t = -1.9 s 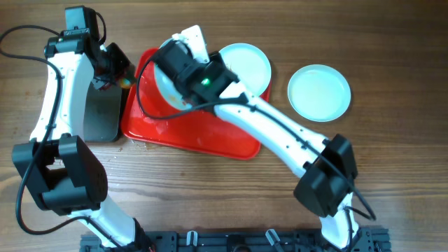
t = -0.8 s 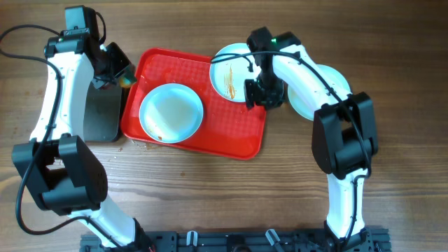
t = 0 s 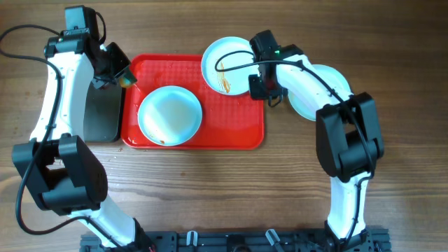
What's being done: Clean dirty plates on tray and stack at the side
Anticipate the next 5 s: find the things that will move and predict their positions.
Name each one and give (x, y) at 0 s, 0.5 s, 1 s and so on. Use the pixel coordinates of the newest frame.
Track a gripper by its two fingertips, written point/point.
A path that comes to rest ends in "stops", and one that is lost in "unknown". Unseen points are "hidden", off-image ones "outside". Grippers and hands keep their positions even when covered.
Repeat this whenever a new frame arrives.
pale blue plate: (169, 115) (171, 116) (170, 116) (166, 114) (164, 102) (163, 97) (163, 97) (164, 101) (168, 104) (174, 102) (258, 58)
green and yellow sponge: (126, 80) (127, 79) (133, 82) (138, 82) (143, 104) (143, 95) (111, 97) (83, 116) (76, 124) stops
robot's left gripper: (123, 73)/(123, 73) (123, 73)/(124, 73) (131, 79)/(131, 79) (137, 77)/(137, 77) (153, 109)/(153, 109) (140, 82)/(140, 82) (94, 91)/(94, 91) (79, 112)/(104, 90) (84, 88)/(112, 69) (83, 88)/(112, 68) (76, 91)/(104, 70)
robot's right gripper: (263, 94)/(263, 94) (250, 84)/(266, 81) (197, 101)/(211, 98) (192, 98)/(192, 98) (192, 92)/(193, 92) (192, 92)/(193, 92) (193, 94)/(194, 94) (194, 97)/(194, 97) (191, 98)/(196, 97) (204, 90)/(204, 90) (293, 49)/(294, 49)

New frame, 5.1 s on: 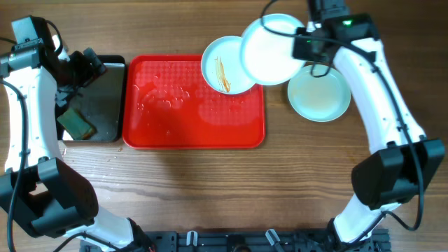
pale blue plate: (274, 50) (323, 81) (318, 91) stops
pale blue plate: (232, 65) (232, 65) (232, 65) (232, 65) (232, 65) (232, 65) (232, 65) (232, 65) (228, 63) (222, 64) (221, 67)
green and yellow sponge: (76, 124) (76, 124) (76, 124) (76, 124) (77, 125) (81, 123) (90, 116) (94, 113) (94, 112) (88, 104) (110, 85)
robot's left gripper: (76, 91)/(104, 70) (76, 96)/(104, 75) (59, 112)/(87, 87) (54, 123)/(83, 102) (68, 126)/(85, 113) (78, 125)/(81, 123) (84, 114)/(84, 114) (91, 108)/(91, 108) (90, 108)/(91, 108) (79, 98)/(79, 98) (108, 78)/(108, 78)
robot's right gripper: (311, 50)/(311, 50) (353, 94)/(353, 94) (298, 57)/(313, 63) (255, 61)/(271, 63) (255, 62)/(270, 64) (249, 66)/(263, 67) (234, 76)/(243, 79) (242, 87)/(251, 91) (245, 93)/(246, 93) (217, 107)/(217, 107) (221, 75)/(227, 75)

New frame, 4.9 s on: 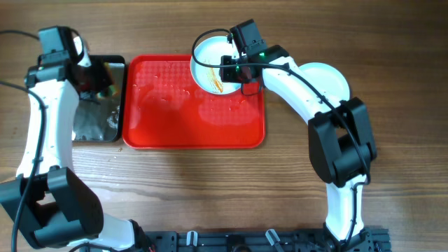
pale blue plate: (221, 65) (220, 79) (215, 92) (216, 92) (215, 93) (213, 93) (199, 96) (185, 101) (184, 100) (181, 93) (182, 97)
green and yellow sponge: (106, 85) (127, 79) (132, 76) (151, 77) (164, 74) (164, 74) (165, 75) (171, 91) (180, 112) (167, 96) (186, 88)
robot's left gripper: (103, 80)/(103, 80) (123, 75)/(123, 75) (123, 72)/(123, 72) (155, 72)/(155, 72) (161, 72)/(161, 72) (161, 72)/(161, 72) (161, 72)/(161, 72) (170, 89)/(170, 89) (186, 111)/(186, 111) (162, 87)/(162, 87) (185, 92)/(185, 92)
robot's right gripper: (220, 74)/(228, 74) (208, 106)/(210, 106) (210, 91)/(225, 92) (240, 83)/(250, 85) (217, 96)/(220, 96) (241, 81)/(256, 84) (225, 96)/(232, 97) (216, 98)/(216, 98) stops

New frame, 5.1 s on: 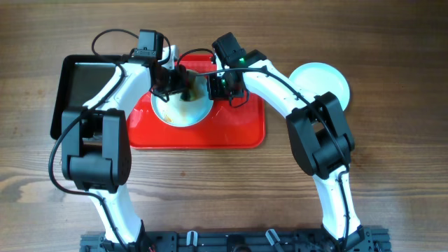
pale blue plate: (182, 98) (182, 102) (177, 104) (166, 100) (166, 97) (175, 87) (185, 79) (189, 77) (185, 77) (187, 81) (187, 86)
green and yellow sponge: (192, 86) (175, 100) (179, 118) (174, 115) (173, 112) (172, 102) (172, 88) (186, 79) (178, 81) (159, 83) (148, 87)
robot's left gripper: (187, 85)/(187, 85) (166, 96)/(166, 96) (185, 114)/(185, 114) (172, 111)/(172, 111) (171, 111)/(171, 111) (167, 102)/(171, 100) (164, 79)/(164, 79) (191, 83)/(191, 83) (169, 71)/(169, 71) (159, 78)/(159, 78) (143, 78)/(143, 78)
robot's right gripper: (213, 96)/(213, 96) (212, 97)/(212, 97) (208, 92)/(208, 92) (191, 83)/(200, 83) (187, 89)/(187, 89) (213, 86)/(213, 86) (214, 85)/(214, 85) (217, 82)/(218, 82) (213, 83)/(214, 83) (217, 86)/(217, 86) (213, 77)/(221, 78)

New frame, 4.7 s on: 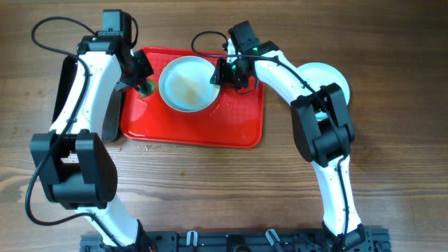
pale blue plate: (190, 84) (185, 87) (208, 74) (229, 56) (236, 48) (234, 77) (332, 79) (310, 88) stops
green and yellow sponge: (147, 87) (148, 87) (149, 86) (149, 86) (149, 86) (149, 86) (149, 86) (149, 86) (104, 90) (98, 100) (92, 111)
robot's left gripper: (142, 79)/(142, 79) (143, 78)/(143, 78) (143, 78)/(143, 78) (143, 77)/(143, 77) (143, 77)/(143, 77) (143, 77)/(143, 77) (143, 77)/(143, 77) (143, 77)/(143, 77) (96, 81)/(96, 81) (85, 106)/(92, 101) (62, 83)/(93, 62)
robot's right gripper: (212, 82)/(221, 84) (206, 87)/(206, 87) (244, 69)/(244, 69) (253, 51)/(253, 50) (252, 44)/(253, 44) (266, 66)/(266, 66) (363, 88)/(363, 88) (334, 95)/(341, 98) (267, 63)/(291, 65) (247, 66)/(272, 65) (256, 56)/(284, 53)

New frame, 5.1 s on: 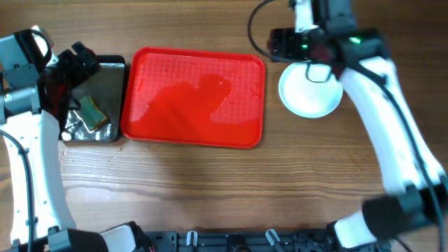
robot's left gripper: (61, 76)/(93, 55) (64, 77)/(95, 56) (64, 77)/(95, 56) (64, 77)/(95, 56) (64, 77)/(95, 56) (64, 77)/(95, 56) (86, 100)/(121, 88) (100, 131)/(137, 124) (105, 137)/(141, 131) stops
robot's right gripper: (270, 44)/(303, 40) (301, 46)/(346, 42) (333, 40)/(384, 33) (318, 123)/(359, 117) (312, 131)/(350, 125) (311, 132)/(347, 126) stops

